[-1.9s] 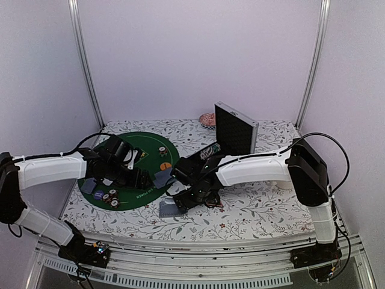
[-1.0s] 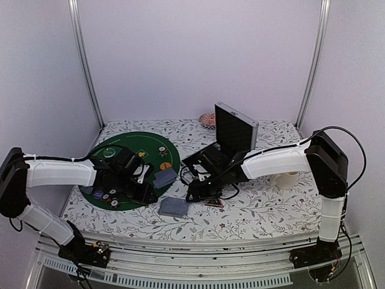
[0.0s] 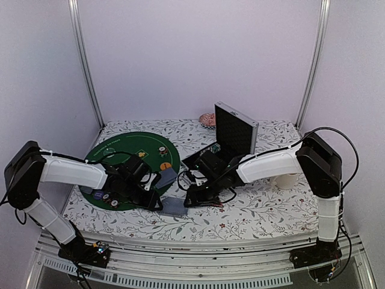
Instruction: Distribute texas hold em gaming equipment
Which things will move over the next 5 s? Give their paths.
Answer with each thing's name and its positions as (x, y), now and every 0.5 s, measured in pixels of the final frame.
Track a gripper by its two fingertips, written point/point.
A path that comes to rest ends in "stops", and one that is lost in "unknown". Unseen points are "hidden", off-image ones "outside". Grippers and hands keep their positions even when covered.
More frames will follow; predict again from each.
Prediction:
blue-backed playing card: (174, 205) (177, 202) (180, 198) (177, 180) (170, 174) (162, 167) (128, 148) (120, 160) (120, 164) (117, 171) (117, 172)
robot's left gripper: (155, 207)/(162, 208) (155, 208)/(162, 209) (155, 207)/(162, 209) (158, 171)/(166, 178) (156, 167)/(158, 172) (157, 169)/(157, 169) (122, 150)/(122, 150) (114, 159)/(114, 159) (118, 164)/(118, 164) (120, 172)/(120, 172) (121, 173)/(121, 173)
robot's right gripper: (185, 205)/(193, 205) (187, 205)/(188, 205) (190, 199)/(190, 199) (187, 176)/(187, 176) (184, 172)/(184, 172) (182, 170)/(184, 167) (184, 167)/(195, 158) (188, 175)/(199, 165) stops

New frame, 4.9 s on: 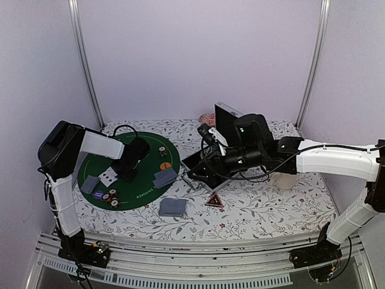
robot's left gripper: (121, 173)/(121, 173) (121, 175)/(122, 175) (120, 172)/(127, 179) (125, 156)/(141, 162) (136, 192)/(152, 194) (145, 200)/(160, 202) (151, 204)/(162, 206) (155, 208)/(165, 210) (158, 208)/(168, 210) stops
robot's right gripper: (188, 175)/(200, 165) (188, 175)/(200, 165) (188, 175)/(200, 165) (175, 182)/(197, 174) (179, 210)/(200, 198) (181, 210)/(202, 197) (183, 201)/(195, 197) (183, 205)/(191, 204) (184, 205)/(191, 204) (187, 204)/(195, 204) (185, 202)/(185, 202)

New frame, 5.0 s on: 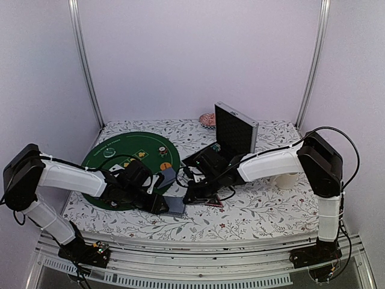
blue-backed playing card: (173, 204) (170, 204) (169, 202) (169, 199) (171, 178) (177, 162) (175, 164) (164, 161) (136, 146) (128, 151) (130, 159)
robot's left gripper: (158, 208)/(168, 210) (159, 208)/(168, 210) (159, 208)/(168, 210) (159, 208)/(169, 210) (155, 178)/(167, 185) (151, 151)/(153, 161) (161, 157)/(161, 158) (161, 162)/(161, 162) (137, 135)/(137, 135) (123, 149)/(123, 149) (127, 155)/(127, 155)
robot's right gripper: (184, 202)/(185, 202) (179, 202)/(179, 202) (173, 200)/(176, 200) (175, 202)/(176, 202) (180, 176)/(180, 175) (189, 163)/(190, 163) (186, 166)/(186, 166) (185, 165)/(185, 165) (189, 162)/(201, 148) (192, 167)/(205, 153) (193, 167)/(205, 153)

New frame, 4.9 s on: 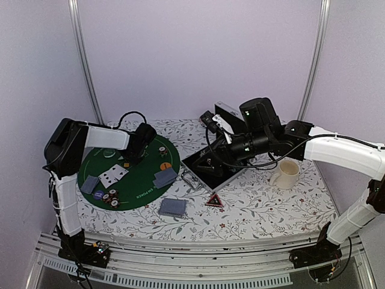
red and black triangular marker: (214, 201) (214, 201) (214, 201) (214, 201) (214, 201) hidden hidden hidden hidden (187, 164) (178, 164)
robot's left gripper: (126, 155)/(126, 155) (131, 165)/(131, 165) (130, 166)/(132, 168) (129, 161)/(138, 167) (126, 143)/(144, 151) (127, 149)/(145, 156) (128, 149)/(145, 157) (128, 149)/(146, 157) (136, 150)/(149, 155) (167, 150)/(175, 152) (178, 158)/(187, 161)
robot's right gripper: (193, 167)/(205, 153) (193, 167)/(205, 153) (193, 167)/(206, 153) (198, 168)/(218, 158) (201, 201)/(226, 195) (203, 207)/(225, 202) (203, 204)/(220, 200) (204, 204)/(219, 200) (202, 200)/(216, 193) (183, 174)/(196, 162) (174, 172)/(187, 158)

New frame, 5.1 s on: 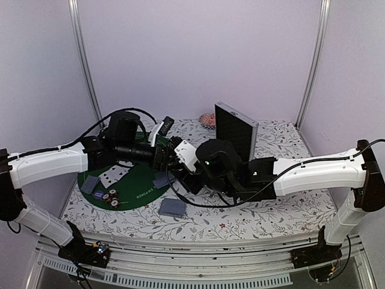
red and black triangular marker: (176, 164) (172, 165) (159, 148) (154, 126) (164, 135) (165, 140) stops
robot's left gripper: (179, 159)/(187, 161) (185, 165)/(185, 165) (159, 147)/(160, 147) (156, 125)/(156, 125) (165, 137)/(165, 137) (158, 140)/(167, 137) (144, 128)/(158, 127) (143, 151)/(160, 153) (142, 193)/(156, 195) (151, 204)/(163, 206) (153, 206)/(164, 209)
robot's right gripper: (173, 172)/(186, 158) (172, 174)/(185, 160) (175, 174)/(198, 154) (186, 169)/(210, 152) (188, 173)/(212, 156) (188, 175)/(211, 157) (183, 173)/(207, 156) (182, 177)/(206, 170) (182, 207)/(203, 204) (181, 207)/(200, 203) (184, 208)/(203, 204)

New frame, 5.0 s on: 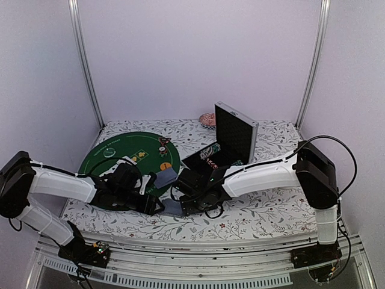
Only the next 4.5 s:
robot's right gripper: (184, 209)/(203, 205) (187, 207)/(198, 206) (186, 206)/(195, 206) (182, 207)/(187, 207) (181, 206)/(188, 206) (172, 205)/(187, 203) (181, 206)/(197, 203) (188, 210)/(205, 206) (194, 205)/(205, 206) (191, 204)/(200, 206)

